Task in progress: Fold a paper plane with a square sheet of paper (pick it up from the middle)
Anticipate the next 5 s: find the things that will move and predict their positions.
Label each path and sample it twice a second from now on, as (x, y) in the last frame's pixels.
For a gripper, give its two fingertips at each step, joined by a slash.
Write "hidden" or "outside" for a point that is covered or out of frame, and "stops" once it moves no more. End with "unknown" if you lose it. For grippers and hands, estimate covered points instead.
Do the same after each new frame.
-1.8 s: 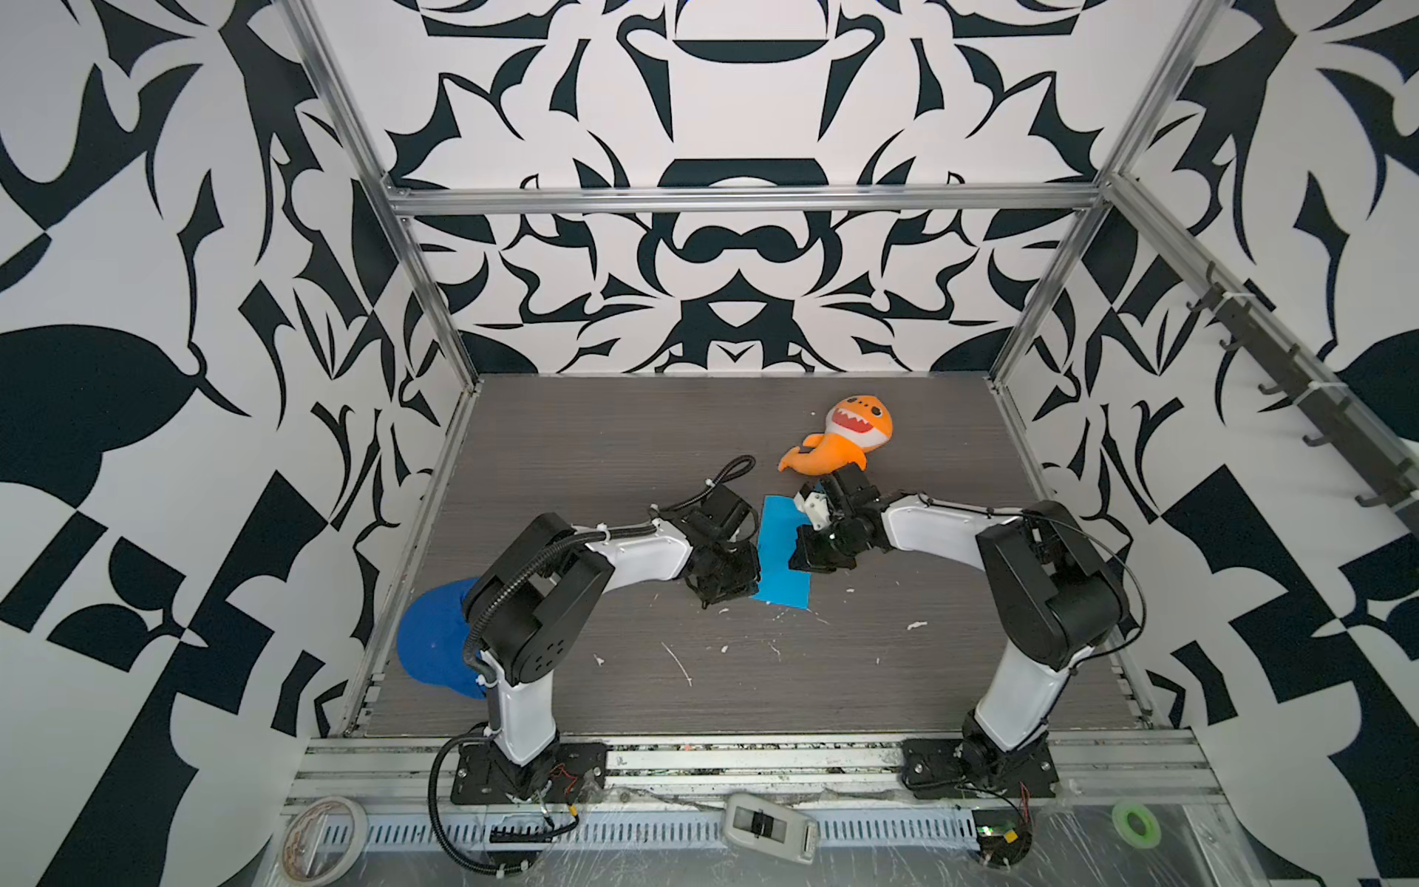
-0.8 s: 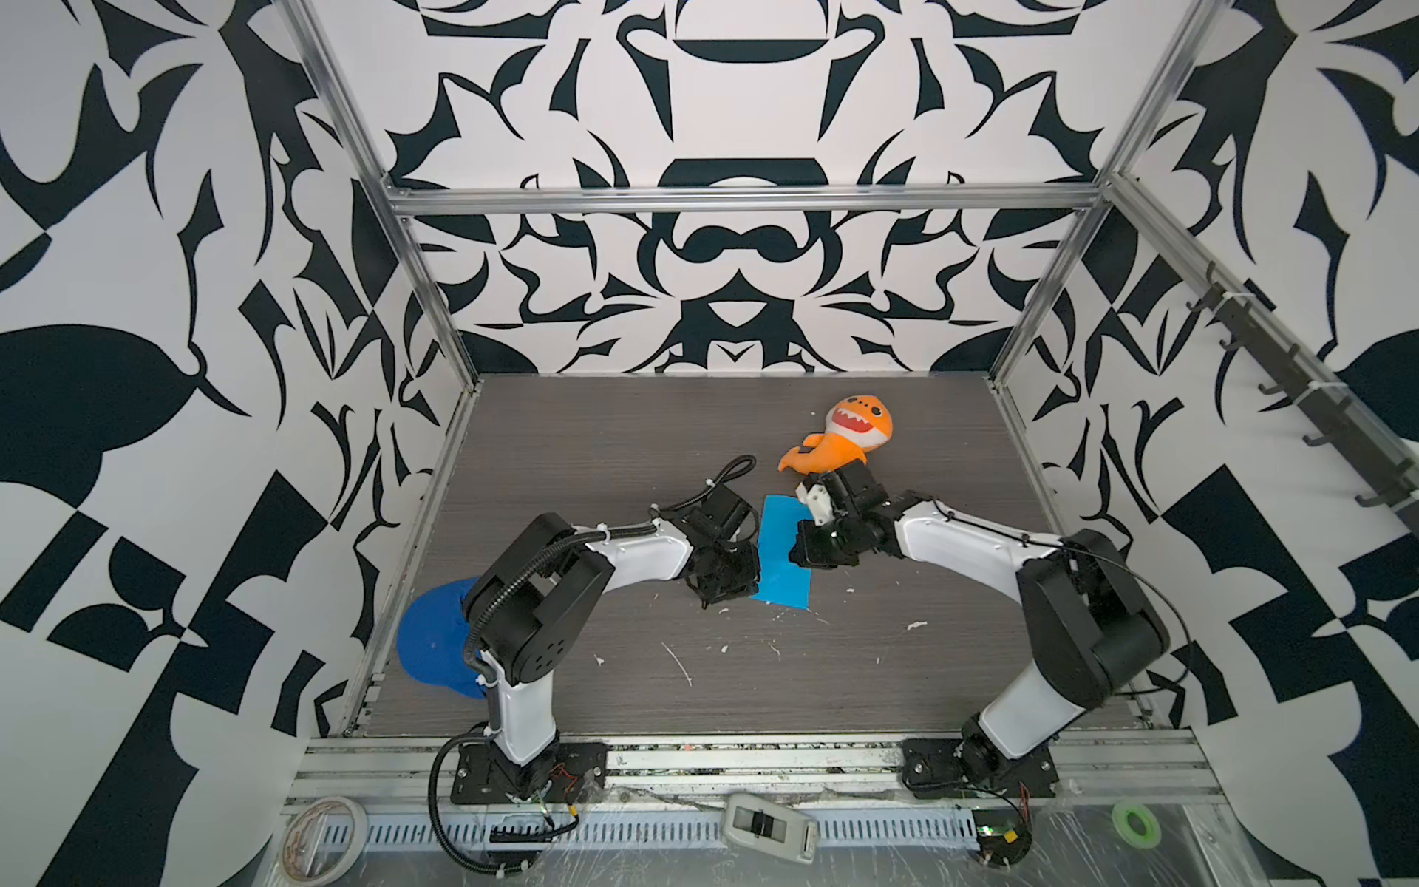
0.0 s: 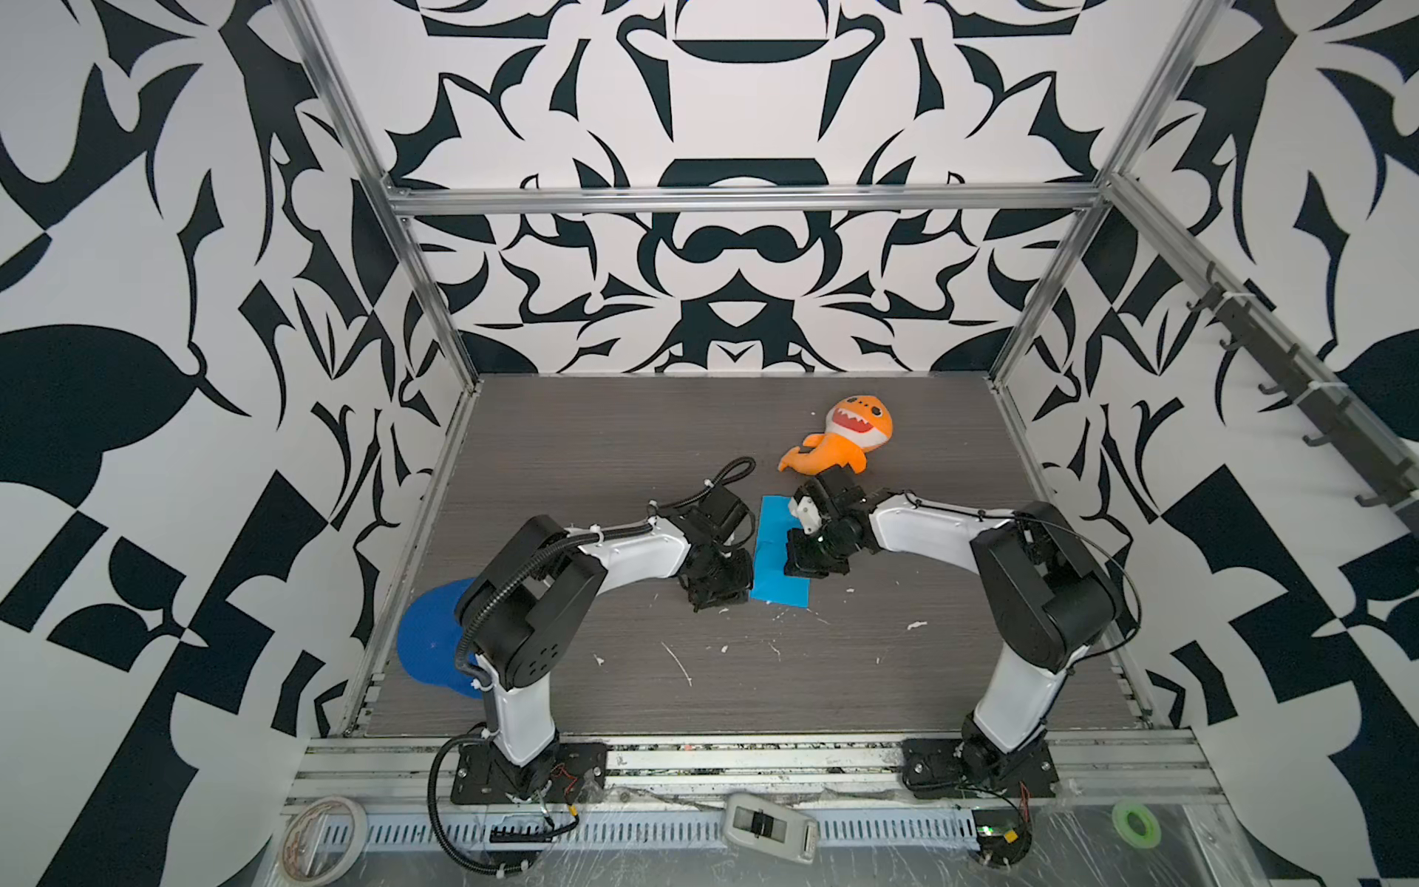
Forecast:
blue paper sheet: (783, 552) (783, 548) (782, 547) (780, 546) (780, 545) (778, 543) (771, 535) (734, 495) (720, 474) (713, 459) (698, 466)
robot's left gripper: (745, 600)/(745, 600) (754, 570)/(760, 569) (764, 549)/(765, 549) (758, 551)/(758, 551) (759, 551)/(759, 551) (759, 551)/(759, 551) (742, 547)/(750, 544) (683, 518)/(711, 495) (702, 499)/(718, 476) (700, 480)/(704, 472) (691, 483)/(691, 483)
robot's right gripper: (788, 571)/(788, 571) (789, 549)/(797, 551) (803, 548)/(818, 557) (796, 552)/(809, 563) (793, 545)/(802, 554) (785, 541)/(790, 547) (783, 538)/(783, 538) (744, 484)/(744, 484) (720, 447)/(720, 447) (720, 448)/(720, 448) (732, 454)/(738, 465)

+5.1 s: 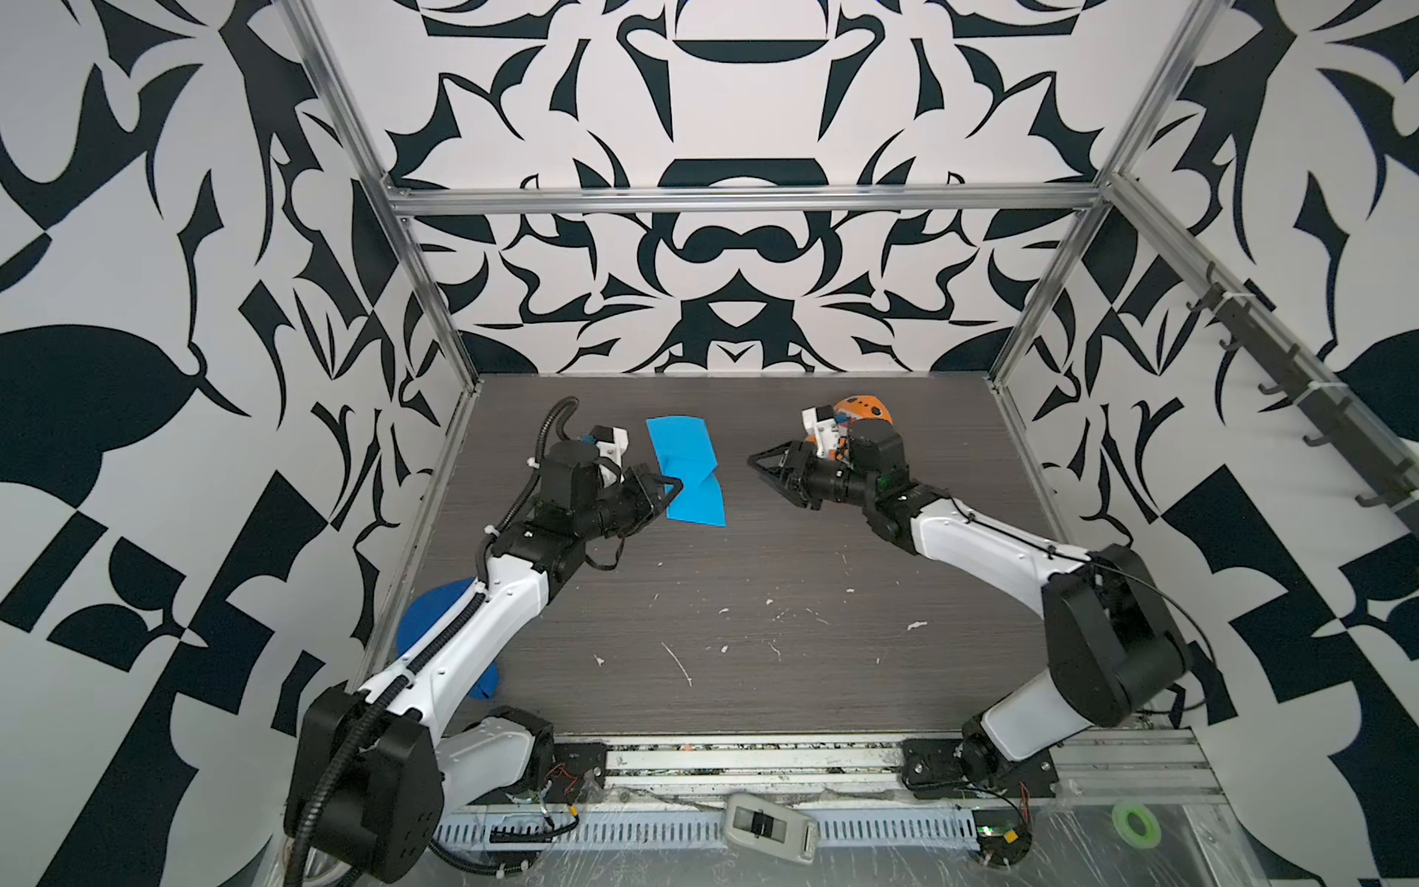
blue paper sheet: (689, 472) hidden (650, 552) (642, 539) (638, 534) (655, 547) (681, 563) stops
robot's left gripper: (680, 484)/(680, 484) (623, 509)/(624, 509) (644, 541)/(663, 545) (598, 536)/(645, 515) (558, 573)/(597, 534) (567, 568)/(604, 529) (585, 575)/(618, 535) (610, 586)/(637, 544) (643, 597)/(672, 558) (665, 606)/(681, 585) (676, 591)/(690, 576)
robot's right gripper: (748, 459)/(758, 472) (785, 480)/(802, 490) (794, 488)/(813, 497) (730, 518)/(752, 522) (633, 563)/(651, 563) (650, 572)/(667, 572) (700, 578)/(716, 574) (696, 566)/(706, 565) stops

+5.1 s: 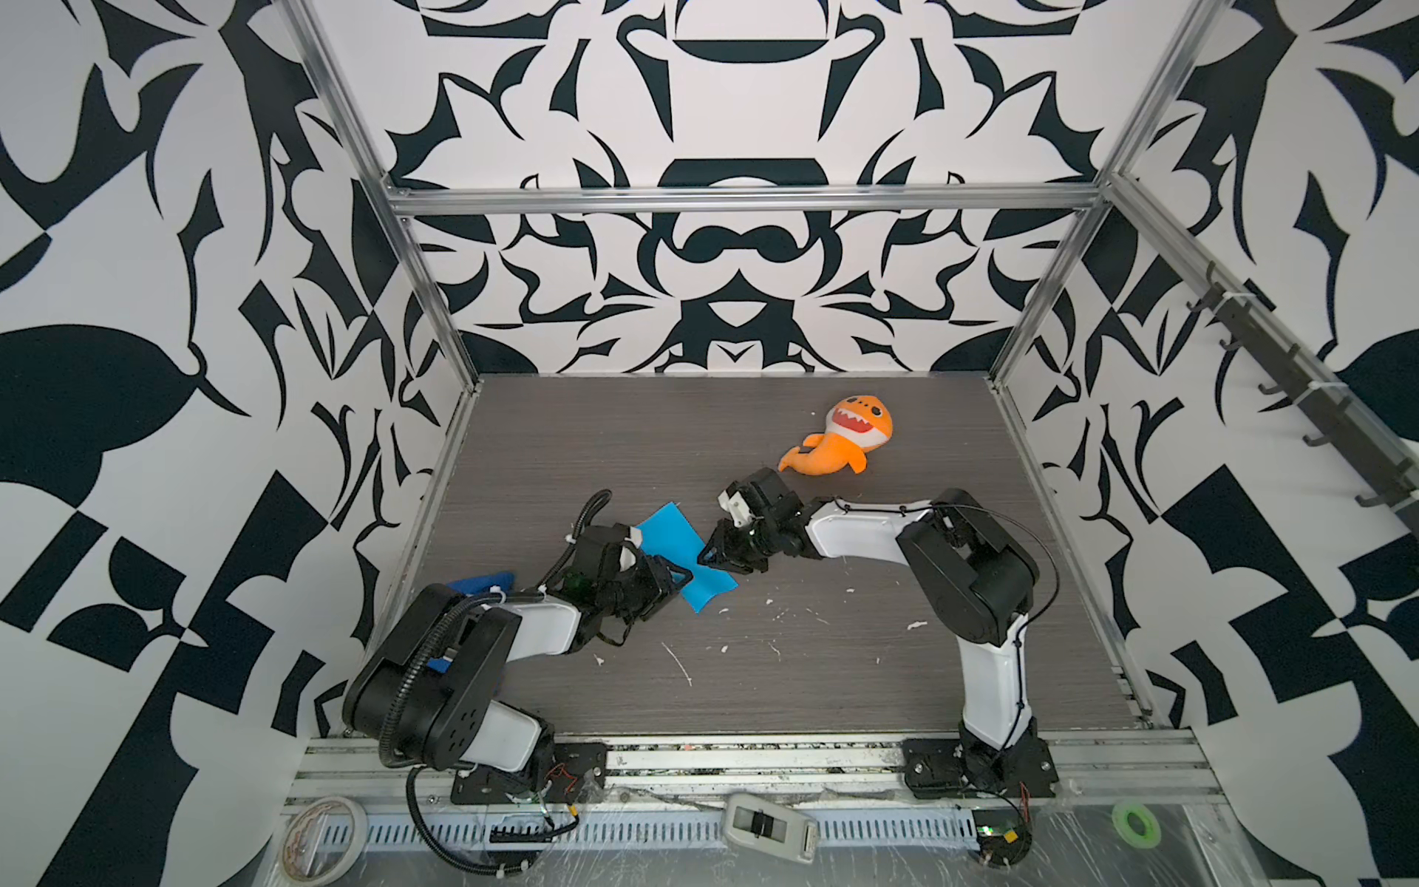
robot's left gripper: (676, 590)/(690, 576) (665, 582)/(680, 570) (673, 579)/(681, 572) (677, 573)/(677, 573) (680, 567)/(680, 567) (681, 570)/(681, 570) (679, 573)/(682, 568) (641, 539)/(651, 525) (677, 556)/(681, 552) stops
robot's right gripper: (698, 561)/(707, 564) (697, 561)/(707, 565) (697, 561)/(707, 565) (698, 557)/(719, 557) (710, 596)/(729, 569) (697, 608)/(705, 580) (697, 588)/(698, 585) (699, 598)/(699, 598) (693, 616)/(693, 616) (696, 610)/(696, 610) (697, 591)/(697, 591)

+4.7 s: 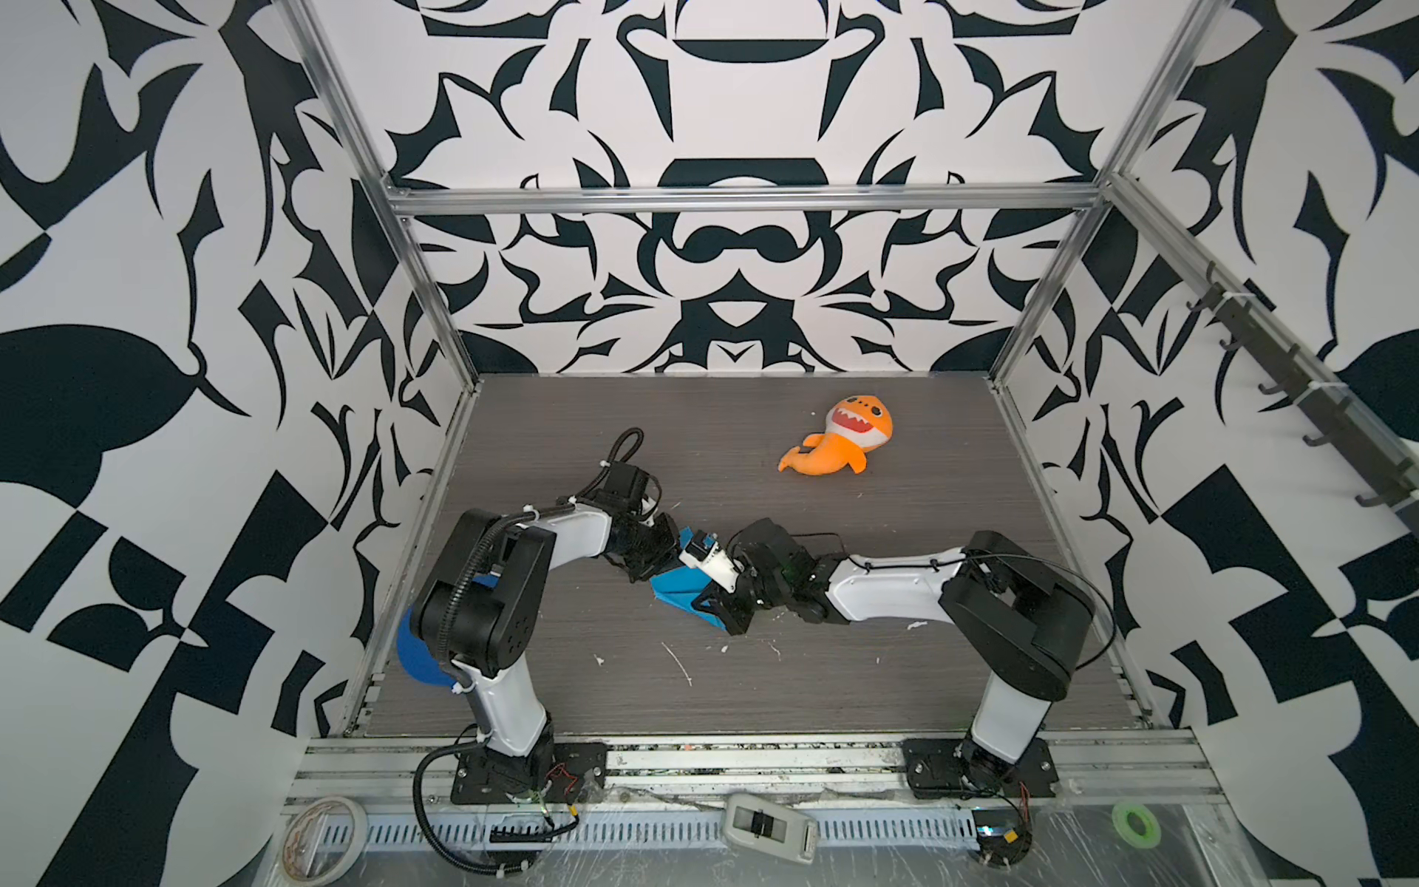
robot's left gripper: (686, 562)/(688, 561) (687, 562)/(688, 561) (687, 562)/(688, 561) (687, 562)/(688, 561) (689, 561)/(689, 561) (675, 551)/(678, 549) (672, 561)/(672, 561) (672, 561)/(672, 561) (671, 560)/(673, 559) (665, 592)/(667, 589) (683, 596)/(685, 594)

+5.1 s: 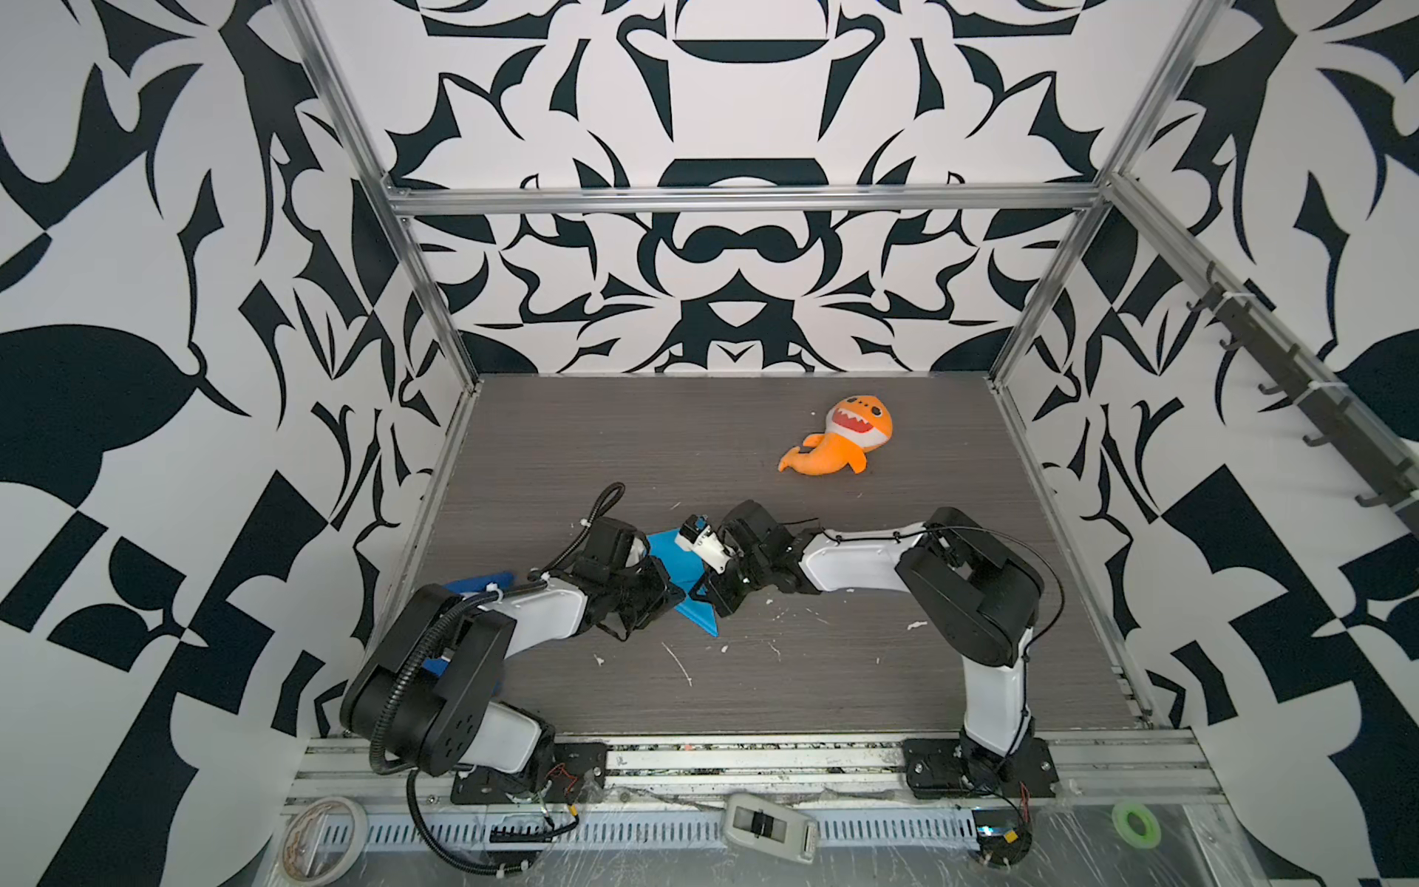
robot's right gripper: (691, 596)/(691, 596) (691, 596)/(691, 596) (689, 590)/(696, 584) (701, 582)/(705, 581) (691, 611)/(691, 611) (692, 615)/(692, 615) (714, 630)/(714, 630) (715, 620)/(715, 620) (694, 608)/(694, 608) (706, 612)/(706, 612) (711, 612)/(711, 612)

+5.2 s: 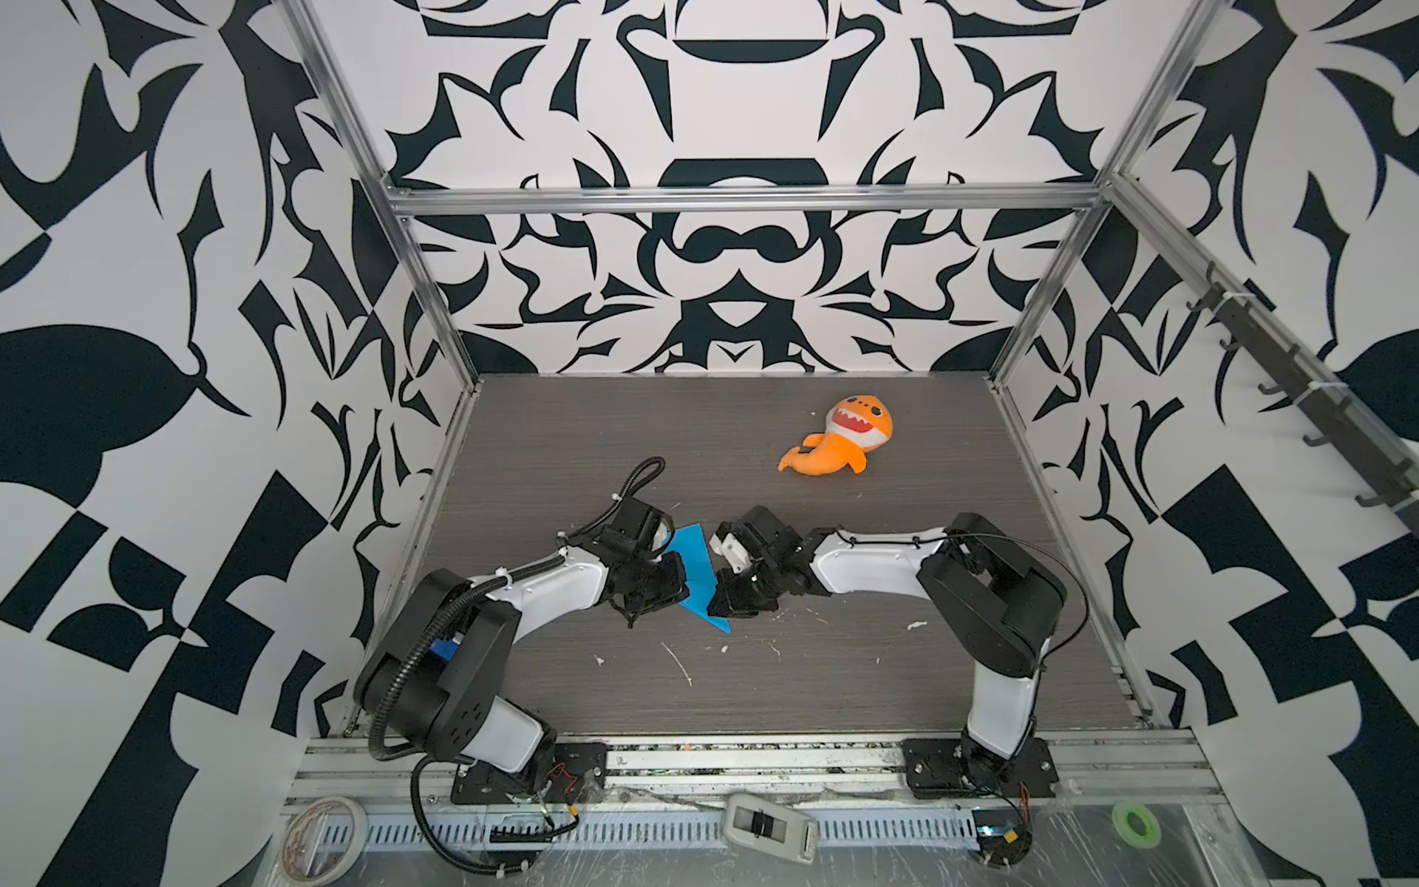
robot's left gripper: (685, 594)/(688, 593) (677, 597)/(679, 596) (648, 591)/(650, 590) (674, 579)/(679, 576) (695, 578)/(699, 575) (690, 581)/(691, 580) (690, 582)/(691, 581) (690, 581)/(690, 581) (691, 579)/(691, 579) (691, 579)/(696, 577) (708, 583)/(712, 582)
robot's right gripper: (711, 612)/(711, 612) (711, 613)/(711, 613) (711, 612)/(711, 612) (714, 609)/(714, 609) (724, 598)/(724, 598) (722, 597)/(722, 597) (704, 591)/(704, 591) (730, 608)/(730, 608) (739, 600)/(739, 600) (728, 593)/(728, 593) (728, 593)/(728, 593)

